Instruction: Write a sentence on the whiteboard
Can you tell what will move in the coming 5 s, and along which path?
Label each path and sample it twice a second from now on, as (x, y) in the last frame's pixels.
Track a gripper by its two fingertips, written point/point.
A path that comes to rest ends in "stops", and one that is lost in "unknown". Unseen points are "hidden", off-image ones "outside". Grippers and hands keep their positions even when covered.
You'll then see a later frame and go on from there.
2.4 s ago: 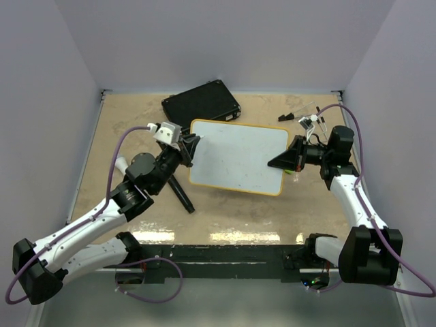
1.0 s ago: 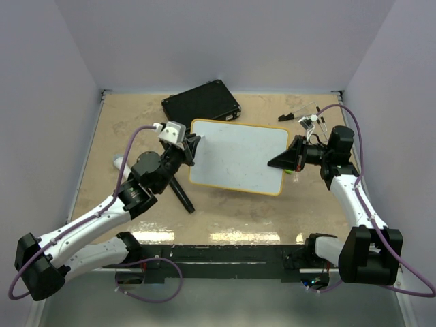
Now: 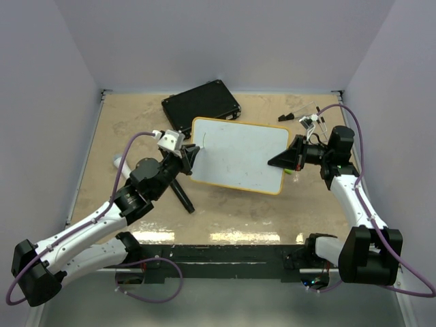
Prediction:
white marker pen: (196, 149) (197, 145) (199, 143) (201, 138) (203, 136) (201, 141) (199, 149) (202, 144) (205, 143) stops
robot's left gripper: (196, 145)/(198, 146) (196, 141)/(198, 142) (199, 140)/(201, 141) (202, 135)/(204, 136) (204, 132)/(206, 133) (201, 138)/(203, 139) (200, 146)/(202, 147) (203, 140)/(205, 141) (205, 140)/(207, 141) (209, 138)/(211, 139) (206, 142)/(208, 144)

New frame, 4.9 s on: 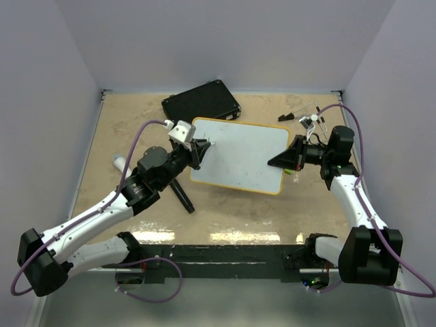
robot's left gripper: (207, 141)/(209, 142) (204, 143)/(206, 144) (206, 138)/(208, 139) (207, 137)/(209, 138) (212, 135)/(214, 136) (212, 136)/(214, 137) (210, 146)/(211, 148) (209, 147)/(211, 148) (212, 138)/(214, 139) (215, 136)/(217, 138) (214, 140)/(216, 141)

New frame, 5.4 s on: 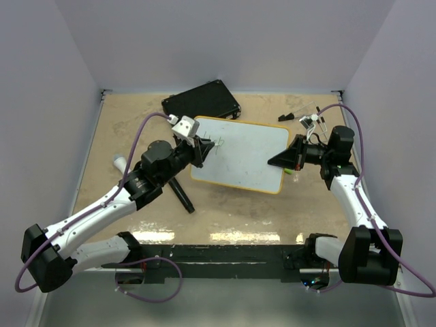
white marker pen: (211, 144) (212, 145) (217, 144) (221, 140) (218, 141) (217, 143) (221, 147) (218, 143) (208, 146) (209, 151) (218, 157)
robot's left gripper: (211, 141)/(213, 142) (213, 142)/(215, 144) (218, 141)/(220, 142) (222, 136)/(224, 138) (217, 135)/(219, 136) (218, 141)/(220, 142) (223, 145)/(224, 146) (221, 141)/(223, 142) (207, 140)/(209, 142) (203, 147)/(205, 148) (209, 150)/(210, 152)

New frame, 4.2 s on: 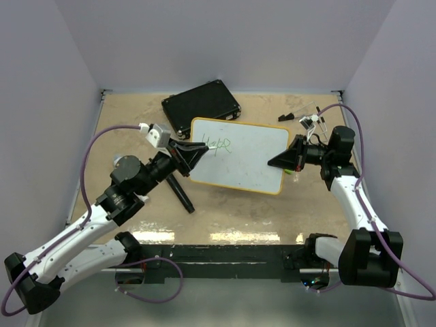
white marker pen: (204, 148) (212, 153) (221, 158) (229, 162) (234, 157) (225, 146) (226, 148) (231, 154) (230, 155) (222, 152) (222, 149)
robot's left gripper: (205, 144)/(207, 146) (204, 147)/(205, 149) (217, 153)/(218, 154) (228, 158)/(230, 159) (235, 155)/(237, 156) (230, 143)/(232, 144) (229, 145)/(231, 146) (232, 151)/(235, 152) (230, 152)/(233, 153) (224, 151)/(226, 152) (222, 147)/(224, 148)

